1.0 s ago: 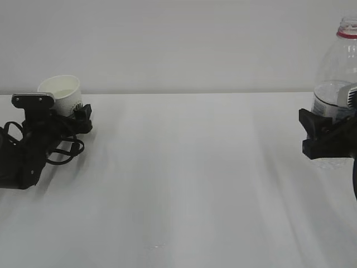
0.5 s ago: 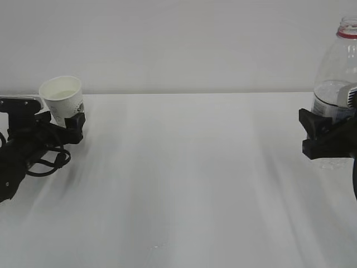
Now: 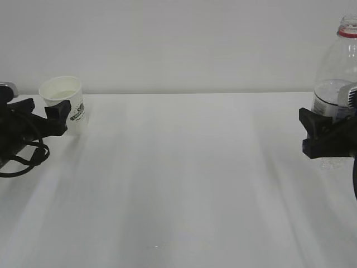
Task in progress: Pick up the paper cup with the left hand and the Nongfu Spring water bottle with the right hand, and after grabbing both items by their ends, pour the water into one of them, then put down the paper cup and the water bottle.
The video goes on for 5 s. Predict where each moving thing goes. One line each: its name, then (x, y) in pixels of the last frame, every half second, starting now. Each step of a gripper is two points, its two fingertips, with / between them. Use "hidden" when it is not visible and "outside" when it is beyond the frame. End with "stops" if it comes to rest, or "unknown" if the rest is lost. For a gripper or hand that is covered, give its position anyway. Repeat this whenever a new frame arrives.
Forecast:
clear water bottle with red label: (338, 98) (341, 95) (342, 85) (316, 71) (289, 71) (274, 85) (273, 90) (276, 94) (279, 100) (282, 105) (282, 105)
robot's left gripper: (30, 103)/(62, 104) (13, 114)/(46, 115) (6, 109)/(39, 111) (8, 108)/(41, 111) (14, 109)/(45, 113) (14, 109)/(46, 113) (14, 109)/(46, 113) (11, 108)/(43, 112) (8, 108)/(40, 111) (9, 106)/(41, 110) outside/(30, 90)
robot's right gripper: (305, 116)/(335, 106) (306, 114)/(336, 106) (311, 97)/(342, 93) (283, 83)/(311, 79) (263, 86)/(287, 81) (252, 98)/(274, 94) (250, 99)/(276, 96) (261, 99)/(289, 96) (266, 108)/(295, 104) (263, 100)/(296, 95) (276, 77)/(313, 71)

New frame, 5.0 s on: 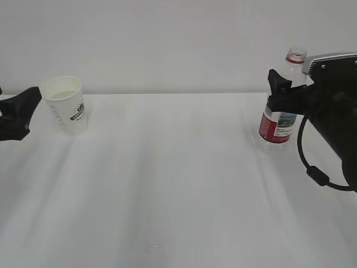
robot's left gripper: outside/(31, 91) outside/(14, 83) outside outside outside stops
robot's right gripper: (274, 77)/(311, 72) (297, 91)/(337, 85) (316, 89)/outside (332, 87)/outside outside outside outside outside stops

